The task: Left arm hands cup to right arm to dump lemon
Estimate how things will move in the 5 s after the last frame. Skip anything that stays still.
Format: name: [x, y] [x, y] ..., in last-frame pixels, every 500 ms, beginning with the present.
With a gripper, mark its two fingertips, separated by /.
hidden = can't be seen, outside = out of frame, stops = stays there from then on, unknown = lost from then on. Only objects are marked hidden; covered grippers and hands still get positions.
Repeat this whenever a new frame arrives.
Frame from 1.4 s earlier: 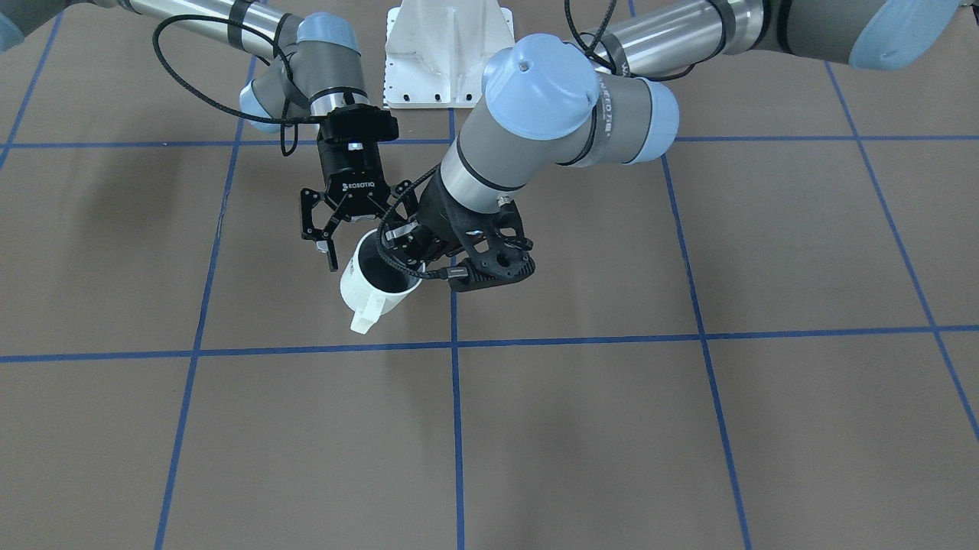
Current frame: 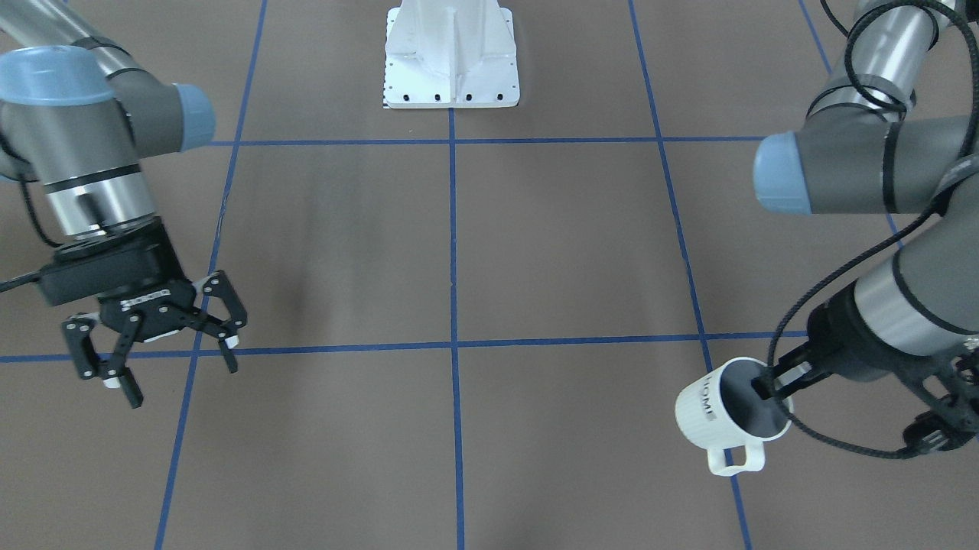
white mug: [733, 409] [768, 345] [804, 280] [817, 239] [799, 230] stops
robot's left gripper: [813, 376]/[810, 377] [884, 309]/[881, 310] [869, 246]/[867, 246] [839, 226]/[837, 227] [823, 223]/[817, 223] [845, 214]/[803, 219] [903, 216]/[847, 219] outside/[959, 237] outside outside outside
robot's right gripper: [171, 366]/[81, 398] [70, 338]/outside [17, 284]/outside [7, 255]/outside [4, 248]/outside [2, 249]/outside outside outside outside outside outside

